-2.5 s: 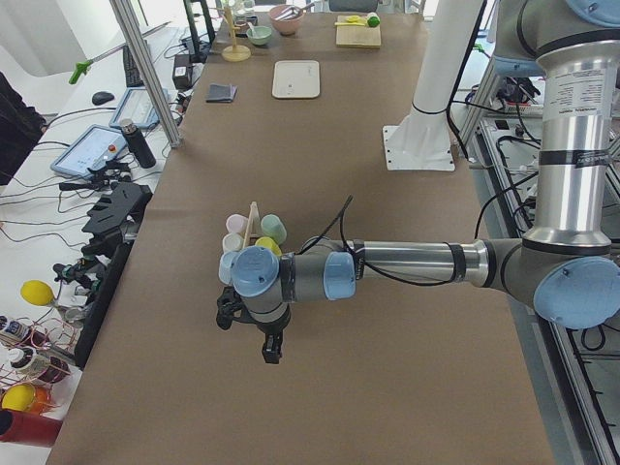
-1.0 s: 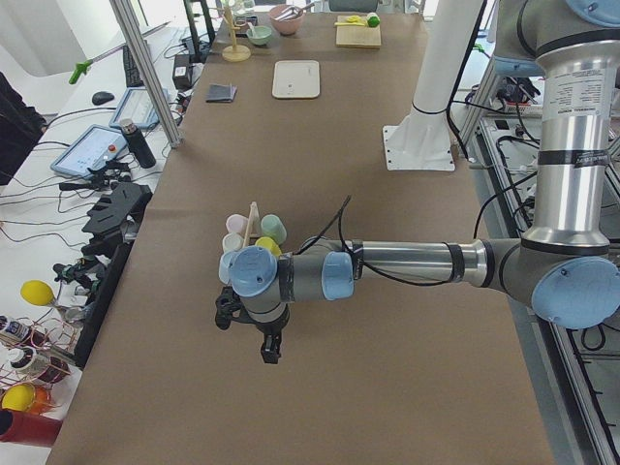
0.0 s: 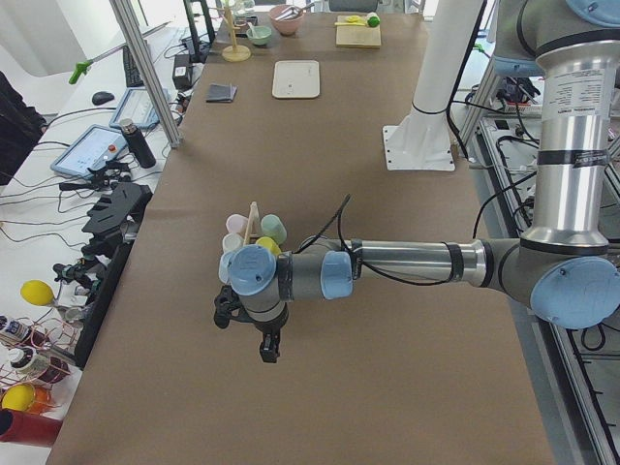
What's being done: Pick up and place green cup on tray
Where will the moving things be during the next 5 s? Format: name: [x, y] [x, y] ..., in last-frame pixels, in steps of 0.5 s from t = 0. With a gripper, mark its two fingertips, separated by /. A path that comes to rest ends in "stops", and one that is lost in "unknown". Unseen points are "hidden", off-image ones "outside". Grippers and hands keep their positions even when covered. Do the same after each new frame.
robot's left gripper: [275, 353]/[281, 317] [274, 352]/[281, 316] [274, 352]/[280, 316] [269, 341]/[277, 305] [272, 320]/[280, 286] [276, 291]/[287, 261] [290, 249]/[304, 223] [301, 229]/[316, 206] [315, 226]/[330, 204] [317, 213]/[338, 198] [319, 206]/[343, 197]
robot's right gripper: outside outside outside [324, 1]/outside [322, 2]/outside [320, 16]/[318, 10] [314, 37]/[311, 32] [304, 49]/[301, 43] [296, 56]/[294, 51] [293, 60]/[292, 56] [291, 64]/[290, 60]

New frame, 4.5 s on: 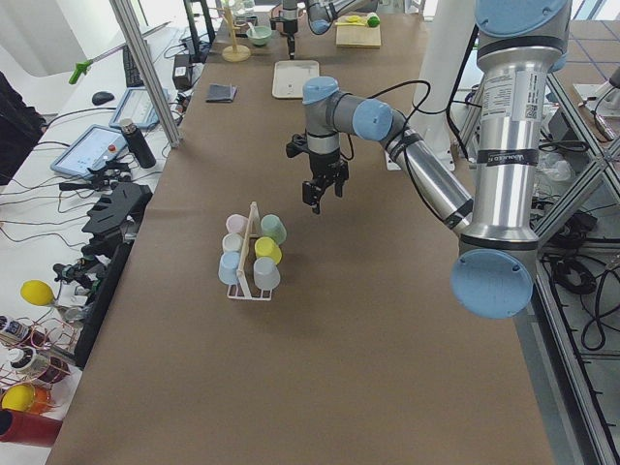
cream tray: [296, 79] [296, 79] [296, 79] [296, 80] [296, 80] [296, 80] [300, 80] [299, 93] [295, 110] [293, 126] [299, 137]
robot's left gripper: [317, 213]/[338, 198] [319, 206]/[343, 197] [332, 198]/[355, 194] [337, 204]/[361, 211] [329, 198]/[346, 221] [325, 213]/[338, 237] [321, 222]/[332, 246] [305, 211]/[314, 236] [288, 210]/[297, 233] [283, 212]/[292, 234] [279, 214]/[289, 235]
robot's right gripper: [293, 60]/[292, 56] [291, 64]/[290, 60] [292, 65]/[291, 62] [291, 65]/[291, 63] [291, 65]/[291, 64] [292, 66]/[291, 65] [291, 65]/[291, 65] [285, 68]/[285, 67] [281, 87]/[281, 87] [289, 106]/[289, 106] [296, 119]/[296, 119]

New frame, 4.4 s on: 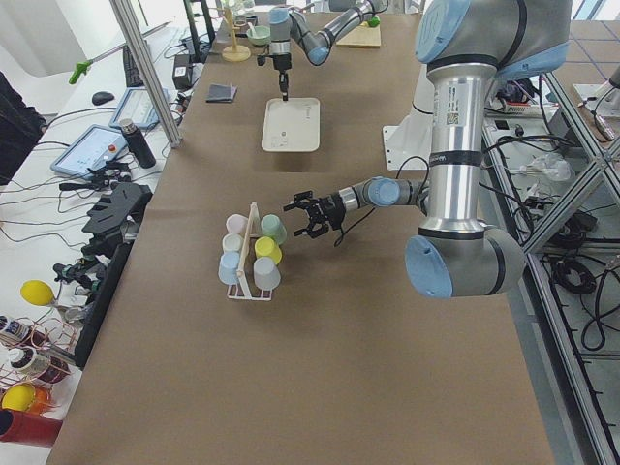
cream tray: [292, 124] [297, 134] [303, 145] [309, 155] stops
robot's left gripper: [283, 211]/[293, 234] [281, 213]/[290, 235] [276, 216]/[285, 238] [273, 216]/[282, 238] [271, 218]/[281, 239] [268, 219]/[278, 240] [267, 219]/[277, 240] [266, 221]/[274, 239] [266, 221]/[273, 237] [265, 217]/[272, 233] [265, 211]/[271, 227]
robot's right gripper: [287, 102]/[287, 102] [295, 117]/[295, 117] [300, 124]/[300, 123] [299, 124]/[299, 120] [292, 113]/[293, 105] [285, 80]/[284, 72] [289, 48]/[290, 38] [307, 23]/[306, 14] [328, 10]/[325, 2] [337, 9]/[332, 2] [332, 11]/[330, 3]

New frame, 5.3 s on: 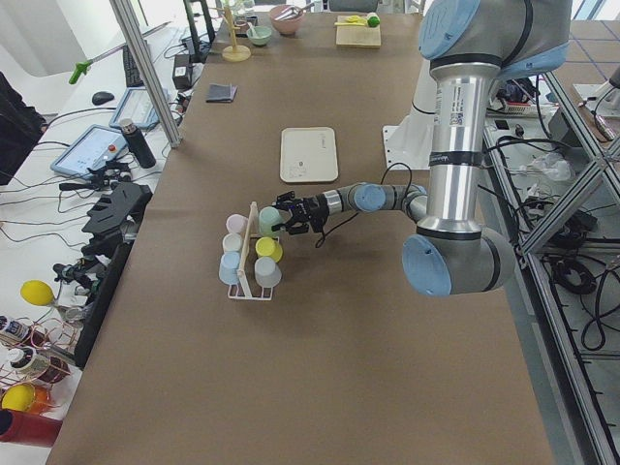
green cup: [270, 222] [272, 215] [273, 208] [274, 202] [272, 166] [282, 169] [294, 176] [298, 159] [301, 141] [302, 132] [302, 125]
robot's left gripper: [265, 212]/[271, 228] [265, 208]/[271, 225] [265, 203]/[271, 221] [268, 190]/[274, 210] [267, 156]/[273, 176] [268, 157]/[275, 178] [282, 173]/[294, 186] [292, 149]/[304, 157] [300, 132]/[312, 131] [301, 131]/[313, 124] [298, 131]/[310, 123]

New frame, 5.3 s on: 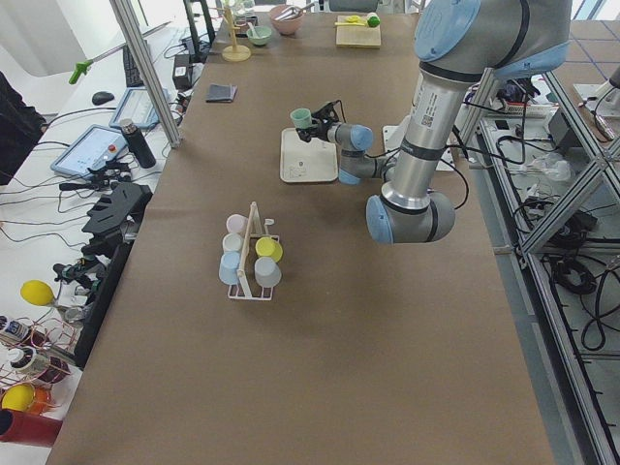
green cup: [302, 121] [302, 129] [304, 134] [306, 140] [308, 145] stops
robot's left gripper: [298, 130]/[309, 122] [298, 137]/[309, 129] [298, 148]/[308, 141] [298, 148]/[308, 140] [300, 148]/[315, 137] [303, 146]/[319, 134] [306, 133]/[322, 123] [310, 120]/[326, 112] [289, 146]/[306, 134] [239, 194]/[257, 177] [209, 238]/[228, 215]

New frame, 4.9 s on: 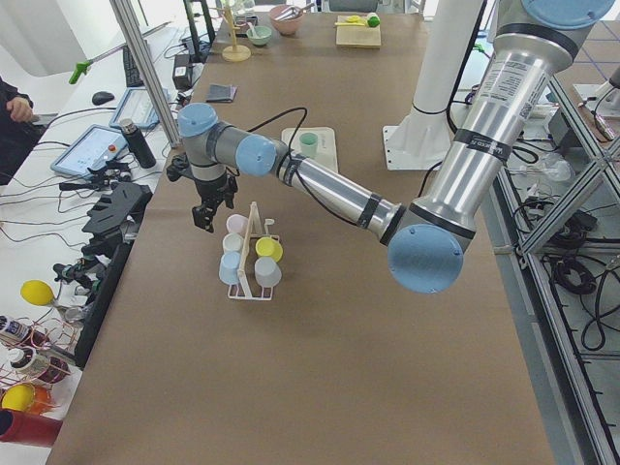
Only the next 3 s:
robot's left gripper: [212, 229]/[231, 208] [210, 302]/[231, 274] [228, 346]/[248, 313] [235, 353]/[254, 320] [234, 353]/[253, 320] [234, 354]/[253, 321] [243, 366]/[262, 332]

